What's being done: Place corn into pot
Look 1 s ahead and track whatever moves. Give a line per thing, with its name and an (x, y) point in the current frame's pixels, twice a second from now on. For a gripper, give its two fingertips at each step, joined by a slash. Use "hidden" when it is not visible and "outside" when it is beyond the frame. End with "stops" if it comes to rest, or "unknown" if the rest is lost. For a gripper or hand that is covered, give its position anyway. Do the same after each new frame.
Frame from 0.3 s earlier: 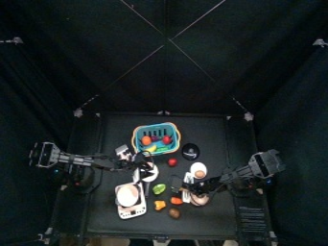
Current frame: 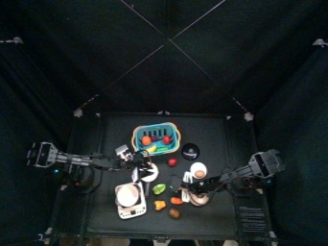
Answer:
toy corn with green husk: (175, 190) (152, 192) (133, 195)
left gripper: (153, 168)/(152, 173) (145, 162)/(143, 165) (142, 161)/(141, 164)
right gripper: (173, 193)/(173, 185) (150, 196)/(149, 188) (131, 200)/(130, 191)

